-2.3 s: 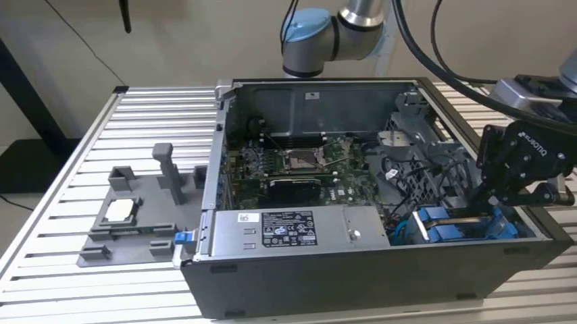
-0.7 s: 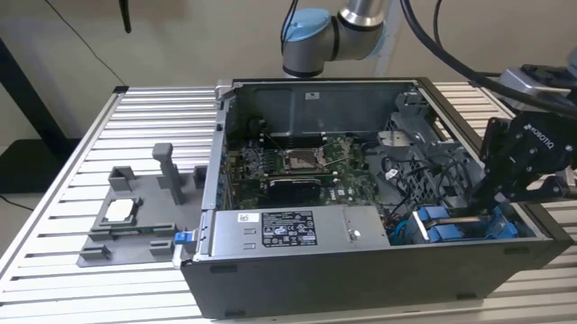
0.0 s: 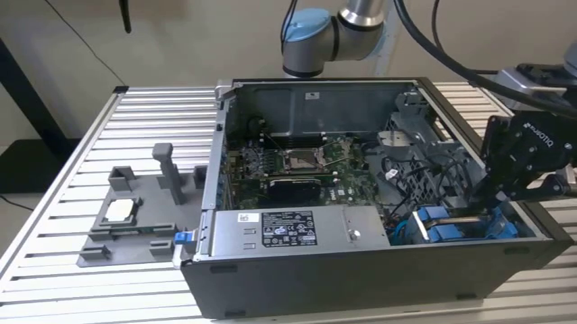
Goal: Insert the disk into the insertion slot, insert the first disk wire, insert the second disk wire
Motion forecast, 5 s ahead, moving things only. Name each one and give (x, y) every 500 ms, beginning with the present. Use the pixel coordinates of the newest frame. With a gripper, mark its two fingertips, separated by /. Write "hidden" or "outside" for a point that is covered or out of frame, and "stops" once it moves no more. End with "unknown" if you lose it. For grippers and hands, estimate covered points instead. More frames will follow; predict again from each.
gripper: (478, 196)/(485, 206) (479, 195)/(486, 206) (478, 194)/(485, 204) (479, 189)/(486, 200) (481, 185)/(488, 195) (482, 182)/(489, 192) (480, 179)/(487, 190) (474, 176)/(480, 186) (466, 174)/(473, 184) (459, 172)/(466, 181) (453, 169)/(459, 178)

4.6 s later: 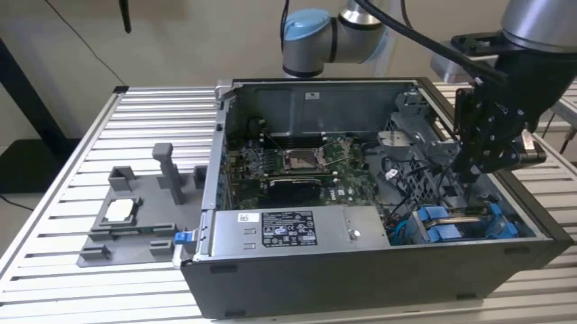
gripper: (458, 171)/(464, 181) (453, 168)/(459, 178) (451, 166)/(456, 175) (445, 163)/(451, 173) (441, 161)/(446, 170) (438, 159)/(443, 168) (437, 158)/(442, 167) (436, 158)/(441, 168) (436, 162)/(442, 171) (434, 161)/(440, 170) (429, 163)/(436, 171)

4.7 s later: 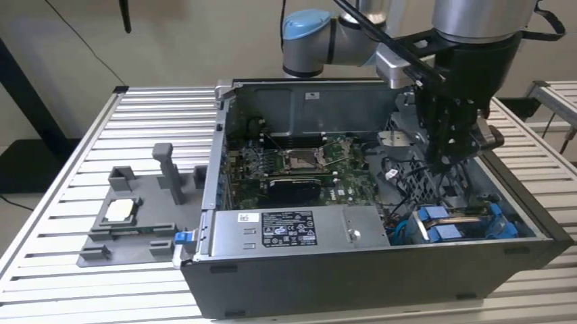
gripper: (432, 162)/(439, 170) (427, 164)/(435, 172) (424, 166)/(431, 174) (424, 166)/(431, 175) (426, 169)/(429, 172) (426, 169)/(429, 172) (427, 170)/(429, 173) (427, 173)/(430, 176) (431, 176)/(433, 179) (435, 179)/(438, 182) (441, 183)/(443, 186)

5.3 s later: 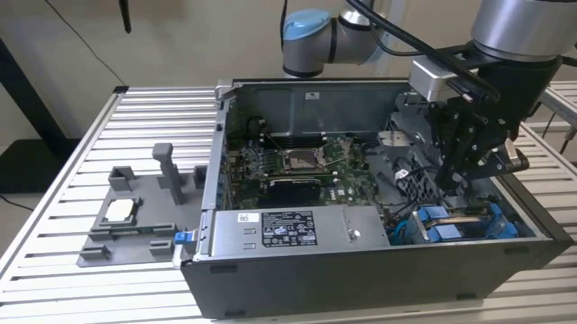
gripper: (444, 185)/(447, 188) (449, 188)/(452, 192) (454, 192)/(457, 195) (456, 195)/(459, 198) (454, 194)/(457, 198) (453, 194)/(455, 198) (457, 196)/(459, 200) stops

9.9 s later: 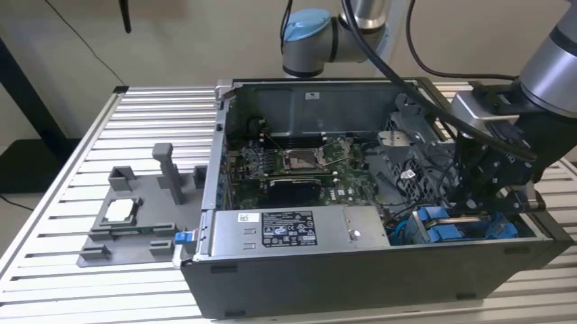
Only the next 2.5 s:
gripper: (454, 204)/(457, 208) (455, 198)/(461, 207) (459, 193)/(464, 202) (461, 190)/(466, 198) (465, 184)/(470, 193) (468, 179)/(473, 188)

